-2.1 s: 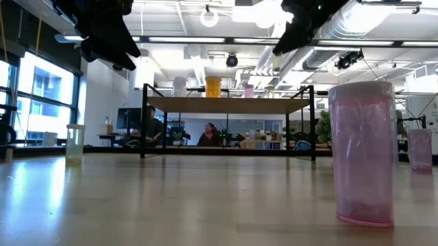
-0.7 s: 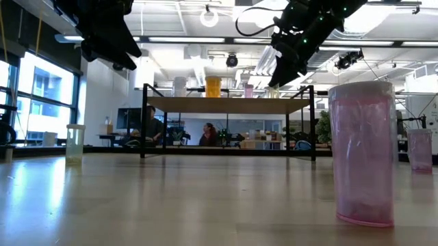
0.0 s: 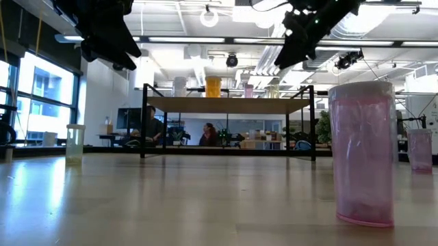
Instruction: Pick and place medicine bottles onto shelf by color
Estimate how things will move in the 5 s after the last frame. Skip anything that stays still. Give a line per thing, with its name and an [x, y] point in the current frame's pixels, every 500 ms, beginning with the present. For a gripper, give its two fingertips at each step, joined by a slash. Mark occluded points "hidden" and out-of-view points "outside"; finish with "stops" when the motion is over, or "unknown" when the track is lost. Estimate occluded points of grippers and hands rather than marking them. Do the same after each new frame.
robot's left gripper: [136, 68]/[140, 57] [104, 64]/[96, 46] [79, 58]/[66, 35] [18, 78]/outside outside outside outside outside outside outside outside
robot's right gripper: [274, 65]/[279, 69] [289, 39]/[290, 48] [283, 21]/[284, 31] [289, 23]/[289, 32] [290, 19]/[290, 29] [286, 25]/[288, 35] [290, 17]/[291, 30] [291, 13]/[293, 26] stops

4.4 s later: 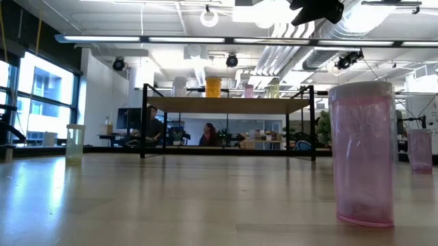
clear medicine bottle: hidden hidden hidden hidden hidden [164, 74] [165, 86] [169, 87] [168, 66] [183, 42] [181, 61]
robot's left gripper: outside outside outside outside [141, 57]/[137, 49] [164, 60]/[167, 58] [166, 85]/[170, 84] [169, 84]/[173, 84] [168, 62]/[172, 62] [185, 40]/[187, 37] [182, 71]/[184, 70]

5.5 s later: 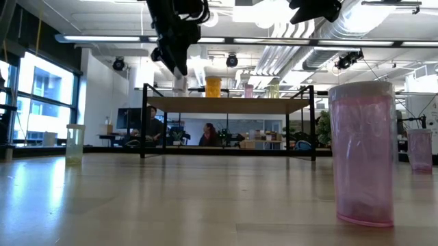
robot's left gripper: [180, 78]/[184, 75] [178, 79]/[183, 75] [178, 84]/[181, 81] [178, 84]/[182, 81] [177, 84]/[182, 81] [175, 85]/[181, 80] [171, 68]/[176, 62] [176, 63]/[179, 56] [184, 80]/[188, 75] [181, 83]/[186, 78] [183, 66]/[187, 60]

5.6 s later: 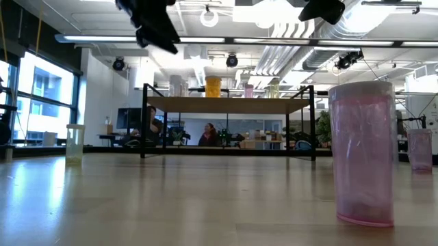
pink medicine bottle: [363, 154] [363, 154] [363, 154] [363, 154] [363, 154] [363, 154] [365, 154] [250, 62] [239, 27] [254, 22] [254, 53]
robot's left gripper: [177, 53]/[179, 43] [174, 74]/[175, 61] [170, 66]/[167, 48] stops
robot's right gripper: [305, 0]/[300, 19] [315, 2]/[301, 26] [324, 8]/[295, 37] outside/[299, 27] [393, 54]/[307, 88] [412, 106]/[325, 124] [392, 110]/[342, 121] [244, 28]/[238, 38] [233, 8]/[237, 11] [253, 10]/[258, 13] [250, 46]/[254, 49]

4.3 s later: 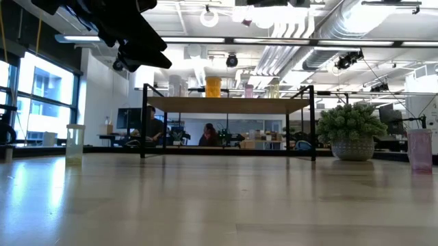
pink medicine bottle: [249, 14] [257, 38] [251, 69] [251, 78] [251, 86] [250, 88] stops
robot's left gripper: [170, 65]/[165, 50] [171, 65]/[166, 49] [171, 64]/[166, 49] [171, 64]/[166, 49] [171, 64]/[166, 49] [171, 65]/[166, 49] [171, 65]/[166, 50] [171, 65]/[166, 50] [167, 73]/[164, 59] stops
robot's right gripper: [248, 2]/[253, 5] [256, 31]/[260, 34] [244, 66]/[249, 68] [246, 64]/[250, 67] [246, 79]/[251, 82] [245, 84]/[250, 86] [243, 82]/[249, 85] [245, 72]/[251, 75] [274, 53]/[277, 58] [314, 71]/[315, 76] [362, 87]/[368, 94]

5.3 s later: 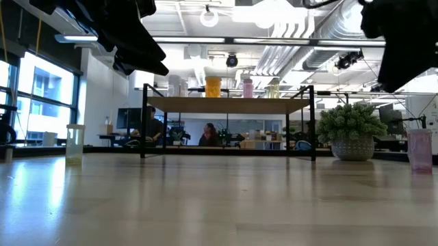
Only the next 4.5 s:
pink medicine bottle: [420, 150] [420, 150] [420, 150] [420, 150] [420, 150] [420, 150] [420, 150] [421, 150] [422, 150] [388, 135]
robot's right gripper: [380, 84]/[387, 92] [402, 75]/[409, 83] [398, 73]/[403, 79] [402, 74]/[408, 82] [401, 78]/[409, 86] [404, 107]/[422, 109] [407, 129]/[430, 127] [409, 141]/[432, 137] [413, 140]/[427, 138] [398, 132]/[410, 131]

